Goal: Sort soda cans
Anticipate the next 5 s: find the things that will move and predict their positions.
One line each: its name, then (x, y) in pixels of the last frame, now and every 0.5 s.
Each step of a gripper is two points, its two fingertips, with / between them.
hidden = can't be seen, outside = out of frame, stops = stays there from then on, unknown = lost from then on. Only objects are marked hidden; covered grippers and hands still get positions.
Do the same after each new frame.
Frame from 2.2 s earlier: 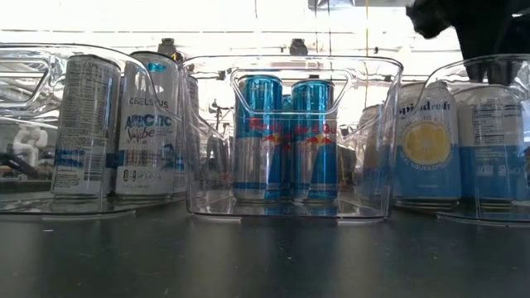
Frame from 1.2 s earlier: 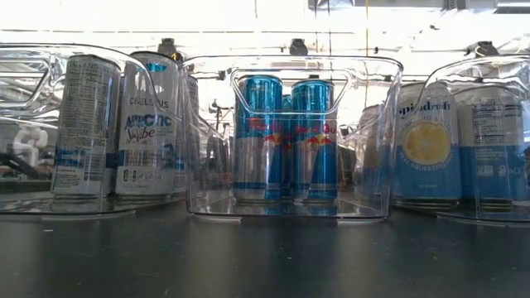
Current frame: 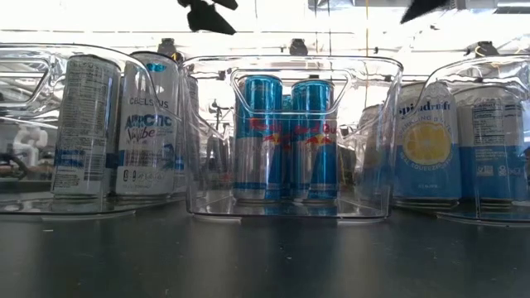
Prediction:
robot's left gripper: (237, 31)/(237, 7) (197, 51)/(199, 26) (178, 60)/(173, 33) (154, 67)/(132, 39) (136, 65)/(101, 38) (138, 73)/(106, 48) (139, 77)/(109, 55) (144, 81)/(124, 63) (146, 89)/(132, 72) (147, 90)/(137, 73) (147, 90)/(137, 73)
robot's right gripper: (410, 2)/(399, 20) (433, 34)/(417, 55) (435, 31)/(417, 55) (442, 23)/(421, 54) (440, 21)/(422, 55) (440, 19)/(421, 53) (440, 19)/(421, 53) (440, 19)/(421, 53) (440, 19)/(421, 53) (443, 19)/(423, 54) (430, 44)/(403, 74)

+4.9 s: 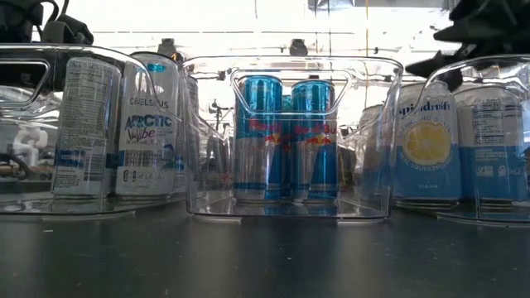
robot's right gripper: (432, 33)/(405, 65) (430, 58)/(406, 86) (427, 69)/(404, 93) stops

